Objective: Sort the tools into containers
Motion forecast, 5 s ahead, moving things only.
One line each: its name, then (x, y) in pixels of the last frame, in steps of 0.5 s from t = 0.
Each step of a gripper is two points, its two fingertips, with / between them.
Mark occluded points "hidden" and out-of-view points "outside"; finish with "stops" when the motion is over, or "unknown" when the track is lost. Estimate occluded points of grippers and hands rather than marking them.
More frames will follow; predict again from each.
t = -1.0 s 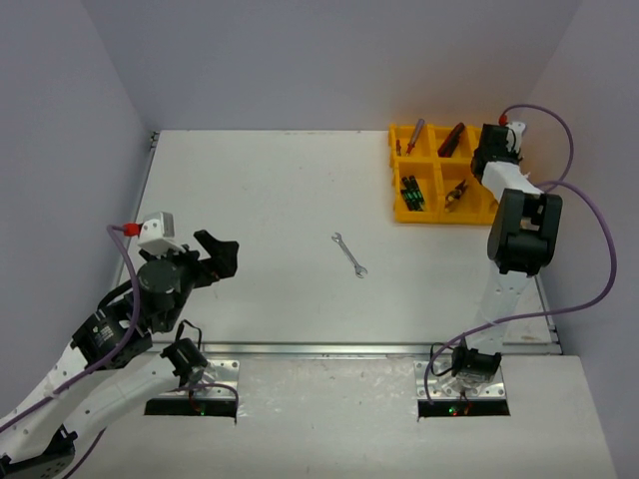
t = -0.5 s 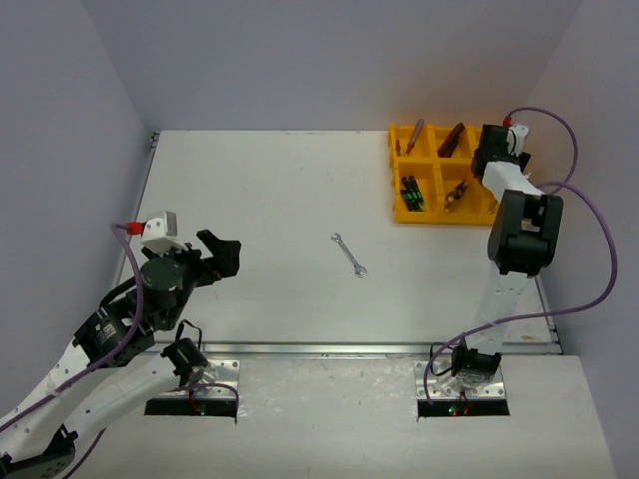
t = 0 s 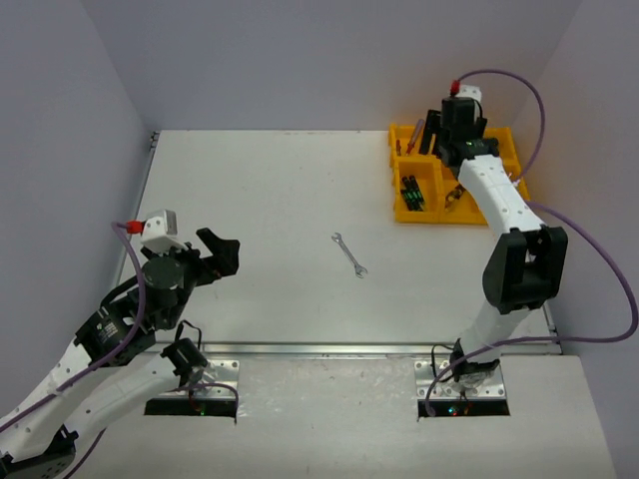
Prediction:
silver open-ended wrench: (349, 254) (349, 254) (349, 255) (354, 251) (461, 174) (507, 174) (502, 184) stops
robot's left gripper: (201, 248)/(238, 242) (203, 249)/(240, 242) (205, 249)/(242, 243) (206, 249)/(243, 243) (205, 249)/(242, 243) (205, 249)/(242, 244) (206, 249)/(242, 244) (188, 240)/(225, 228) (172, 242)/(208, 226) (165, 242)/(202, 227) (166, 241)/(203, 226)
robot's right gripper: (431, 145)/(461, 150) (332, 247)/(356, 237) (341, 257)/(349, 254) (349, 254)/(349, 254) (484, 166)/(484, 166) (512, 170)/(512, 170) (503, 170)/(517, 176) (475, 162)/(508, 176) (424, 224)/(462, 225) (431, 252)/(470, 249) (433, 255)/(472, 252)

